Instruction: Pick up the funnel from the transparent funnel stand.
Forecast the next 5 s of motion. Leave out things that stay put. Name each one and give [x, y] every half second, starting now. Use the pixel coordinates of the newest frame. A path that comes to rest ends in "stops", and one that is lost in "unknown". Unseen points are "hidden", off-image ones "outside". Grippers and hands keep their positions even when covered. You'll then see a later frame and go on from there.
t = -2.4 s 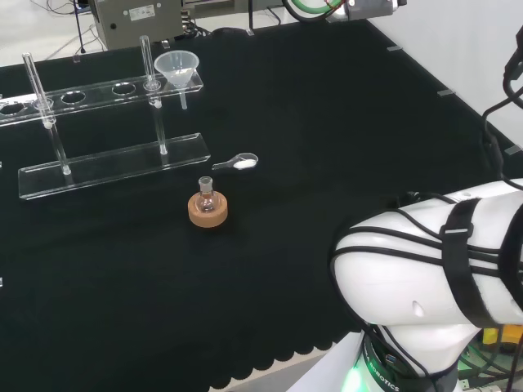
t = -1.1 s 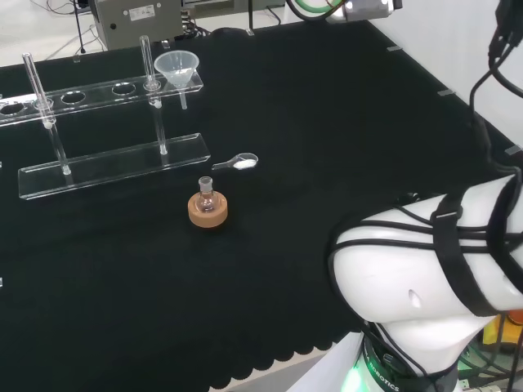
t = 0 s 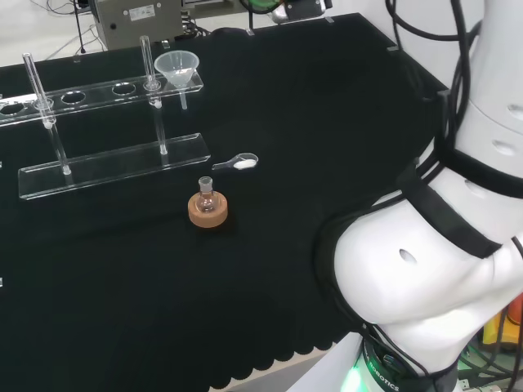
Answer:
robot's hand: outside outside [187, 14] [160, 33] [150, 41] [156, 53] [163, 52] [169, 53] [168, 55] [166, 57] [157, 58]

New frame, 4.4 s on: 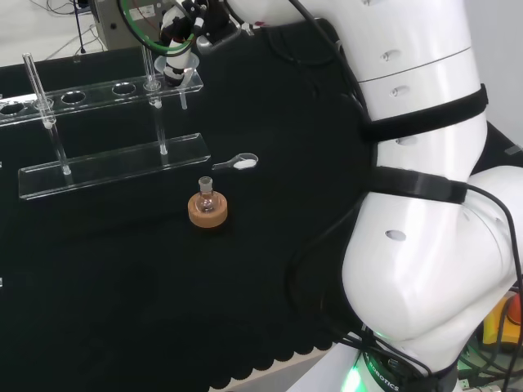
translucent plastic funnel: [178, 73] [178, 73] [178, 73] [177, 74] [177, 74] [178, 73] [178, 73] [178, 73] [179, 74] [177, 69] [177, 53]
robot's hand: [166, 56] [160, 59] [153, 62] [171, 62] [180, 62] [161, 51] [158, 57] [159, 57] [166, 63] [183, 66] [177, 48]

